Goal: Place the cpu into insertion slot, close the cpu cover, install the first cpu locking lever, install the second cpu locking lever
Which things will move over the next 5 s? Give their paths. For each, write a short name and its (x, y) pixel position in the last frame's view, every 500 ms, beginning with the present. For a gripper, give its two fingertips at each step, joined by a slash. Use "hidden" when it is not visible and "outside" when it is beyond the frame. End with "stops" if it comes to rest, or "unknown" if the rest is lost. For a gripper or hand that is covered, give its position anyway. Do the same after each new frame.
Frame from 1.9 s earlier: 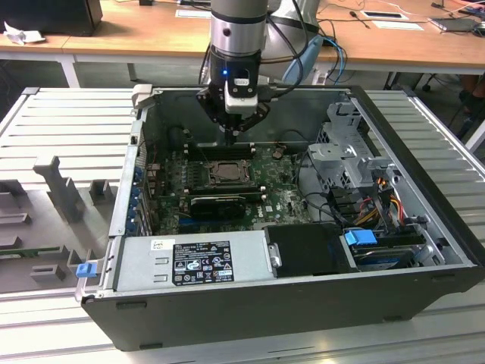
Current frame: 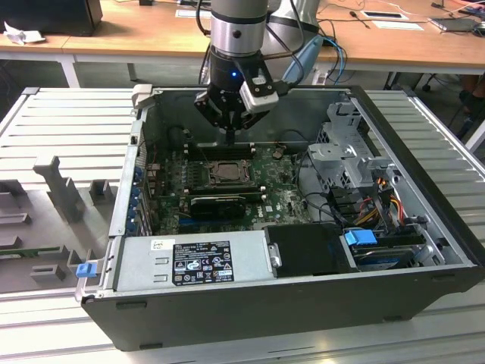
gripper: (230, 145)/(230, 145) (230, 145)/(230, 145) (230, 145)/(230, 145) (230, 146)/(230, 146) (230, 146)/(230, 146) (228, 146)/(228, 146) (221, 146)/(221, 146) (214, 146)/(214, 146) (207, 147)/(207, 147) (201, 149)/(201, 149) (198, 150)/(198, 151)

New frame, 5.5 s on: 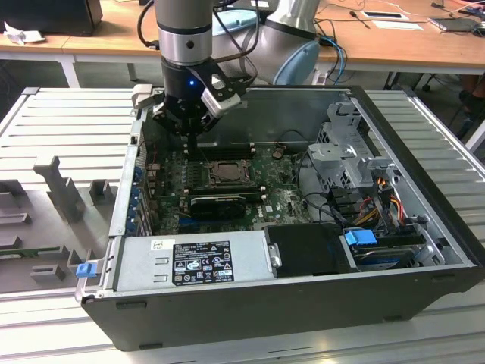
metal cpu locking lever: (203, 154) (203, 154) (203, 154) (203, 154) (203, 154) (203, 154) (205, 153) (209, 152) (218, 154) (224, 155) (224, 155)
gripper: (192, 151)/(192, 151) (191, 150)/(191, 150) (189, 149)/(189, 149) (189, 148)/(188, 148) (189, 147)/(188, 147) (189, 146)/(189, 146) (195, 146)/(195, 146) (204, 146)/(204, 146) (212, 146)/(212, 146) (216, 146)/(215, 146) (216, 147)/(216, 147)

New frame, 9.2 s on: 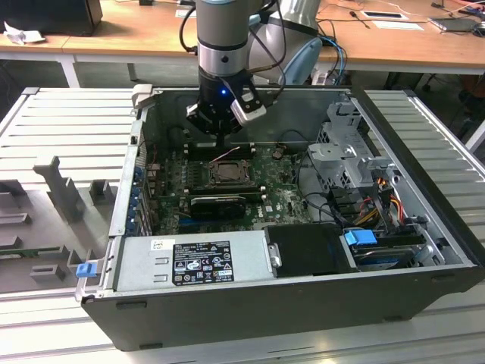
gripper: (220, 148)/(220, 148) (220, 149)/(220, 149) (221, 149)/(220, 149) (221, 147)/(221, 147) (221, 148)/(221, 148) (222, 148)/(222, 148) (224, 149)/(224, 149) (226, 150)/(226, 150) (229, 151)/(228, 151) (232, 152)/(232, 152) (233, 153)/(233, 153)

